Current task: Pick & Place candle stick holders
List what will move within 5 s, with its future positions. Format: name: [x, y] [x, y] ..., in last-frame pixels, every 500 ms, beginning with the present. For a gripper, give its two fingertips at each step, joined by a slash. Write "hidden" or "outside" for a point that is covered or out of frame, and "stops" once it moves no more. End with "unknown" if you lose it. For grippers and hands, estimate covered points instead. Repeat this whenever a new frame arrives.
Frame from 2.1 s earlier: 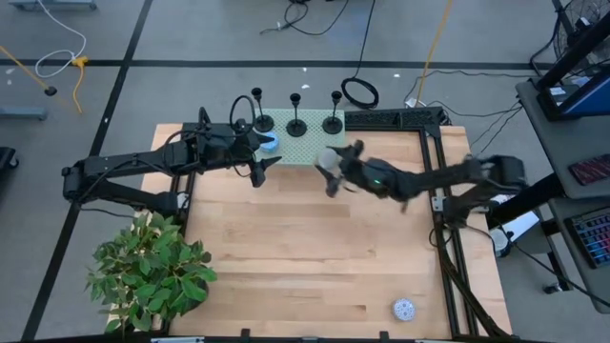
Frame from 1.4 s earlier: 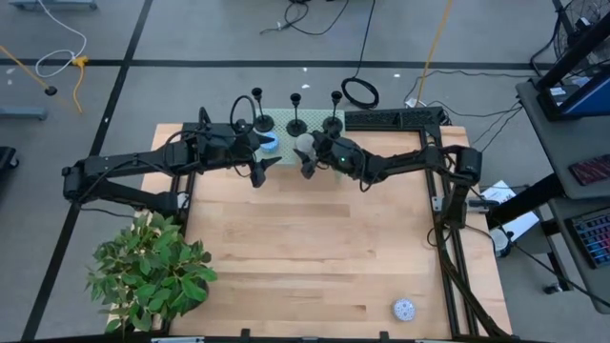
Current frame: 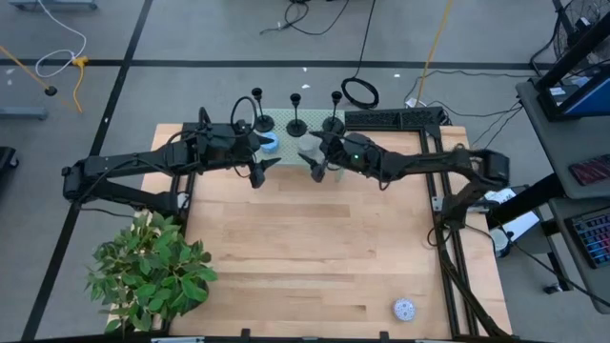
lavender patterned candle tin: [403, 310] [403, 310] [403, 310] [403, 310] [403, 310] [403, 310] [403, 310] [393, 296] [378, 269] [369, 244] [363, 225]
robot's right gripper: [299, 152]/[309, 132] [333, 203]/[336, 179] [385, 272]/[371, 253] [410, 296]/[388, 280] [417, 308]/[395, 293] [409, 317]/[388, 301] [409, 329]/[388, 313] [400, 318]/[383, 300] [368, 280]/[364, 258] [355, 250]/[360, 232] [353, 233]/[361, 219]

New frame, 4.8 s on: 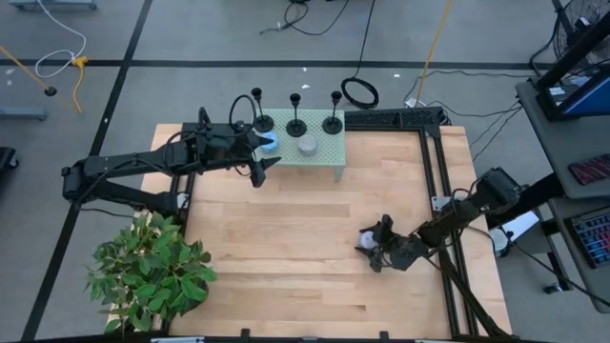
lavender patterned candle tin: [369, 241] [354, 201] [343, 179] [333, 160] [326, 145] [331, 143] stops
robot's left gripper: [274, 141]/[280, 157] [275, 139]/[282, 155] [276, 140]/[282, 157] [277, 143]/[283, 160] [276, 144]/[282, 161] [277, 144]/[282, 161] [277, 144]/[282, 161] [277, 144]/[282, 161] [269, 149]/[273, 163] [257, 161]/[257, 163] [253, 175]/[253, 175]
robot's right gripper: [356, 249]/[361, 235] [340, 199]/[350, 186] [313, 152]/[324, 138] [315, 150]/[325, 137] [313, 147]/[322, 132] [319, 141]/[329, 127] [313, 142]/[324, 126] [318, 141]/[329, 122] [343, 163]/[348, 146] [368, 169]/[368, 169] [380, 178]/[380, 178]

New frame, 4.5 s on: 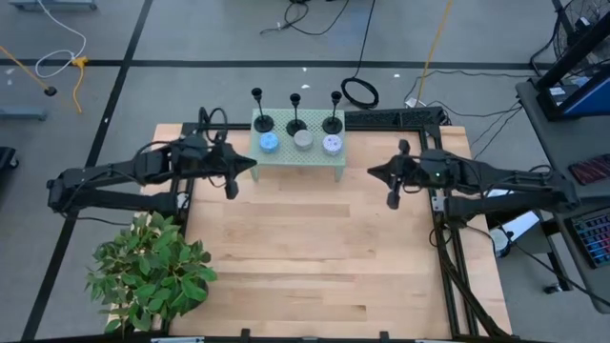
robot's left gripper: [257, 161]/[257, 163] [253, 175]/[253, 175] [251, 180]/[251, 180] [250, 181]/[250, 182] [250, 182]/[250, 183] [251, 186]/[251, 187] [248, 193]/[248, 194] [239, 190]/[239, 191] [241, 187]/[241, 187] stops
robot's right gripper: [368, 169]/[368, 169] [380, 178]/[380, 178] [387, 185]/[387, 185] [386, 189]/[386, 189] stops

